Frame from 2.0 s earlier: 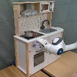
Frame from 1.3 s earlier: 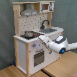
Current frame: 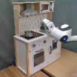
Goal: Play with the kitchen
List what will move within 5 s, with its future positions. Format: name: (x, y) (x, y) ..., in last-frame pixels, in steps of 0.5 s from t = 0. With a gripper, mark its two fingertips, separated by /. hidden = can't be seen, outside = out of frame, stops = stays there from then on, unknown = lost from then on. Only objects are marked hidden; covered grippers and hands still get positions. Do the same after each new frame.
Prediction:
gripper: (42, 22)/(44, 28) (42, 18)/(44, 25) (42, 17)/(44, 24) (42, 17)/(44, 24) (42, 17)/(44, 25) (41, 19)/(44, 26) (40, 20)/(43, 27) (40, 21)/(43, 27) (40, 21)/(44, 27) (40, 23)/(44, 28) (41, 25)/(46, 29)

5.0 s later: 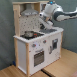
gripper: (41, 25)/(46, 29) (41, 27)/(46, 30) (41, 28)/(45, 31) (40, 29)/(44, 32) (38, 29)/(43, 32) (36, 29)/(41, 33) (34, 29)/(39, 33) (33, 29)/(38, 32) (33, 29)/(37, 32) (33, 30)/(38, 32) (33, 33)/(38, 34)

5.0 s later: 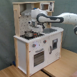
small silver pot: (29, 34) (29, 34) (29, 34) (30, 33) (31, 31) (34, 30) (37, 30) (40, 30) (44, 30) (47, 30) (49, 29)
gripper: (33, 33)/(38, 34) (32, 34)/(38, 36) (35, 35)/(35, 35) (34, 34)/(34, 34) (35, 32)/(35, 32) (38, 31)/(38, 31) (42, 30)/(42, 30) (45, 30)/(45, 30) (49, 30)/(49, 30) (52, 28)/(52, 28) (54, 28)/(54, 28)

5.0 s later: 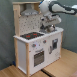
small silver pot: (49, 29) (51, 29) (51, 30) (52, 30) (53, 31) (54, 32) (55, 33) (56, 33) (57, 33) (58, 32) (59, 31)
gripper: (54, 28)/(54, 28) (55, 28)/(55, 28) (56, 29)/(56, 29) (57, 30)/(57, 30) (57, 31)/(57, 31) (58, 32)/(58, 32) (59, 32)/(59, 32) (60, 33)/(60, 33) (61, 33)/(61, 33) (62, 33)/(62, 33) (63, 32)/(63, 32)

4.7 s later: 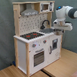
small silver pot: (59, 32) (59, 30) (58, 28) (55, 26) (54, 26) (53, 26) (52, 26) (51, 27) (50, 27) (48, 28) (47, 28)
gripper: (63, 32)/(63, 32) (63, 31)/(63, 31) (62, 30)/(62, 30) (59, 29)/(59, 29) (58, 27)/(58, 27) (56, 28)/(56, 28) (55, 29)/(55, 29) (54, 29)/(54, 29) (52, 29)/(52, 29) (51, 30)/(51, 30) (50, 30)/(50, 30)

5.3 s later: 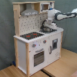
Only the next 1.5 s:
small silver pot: (47, 29) (46, 30) (46, 31) (46, 32)
gripper: (50, 31)/(50, 31) (49, 32)/(49, 32) (48, 32)/(48, 32) (46, 32)/(50, 33)

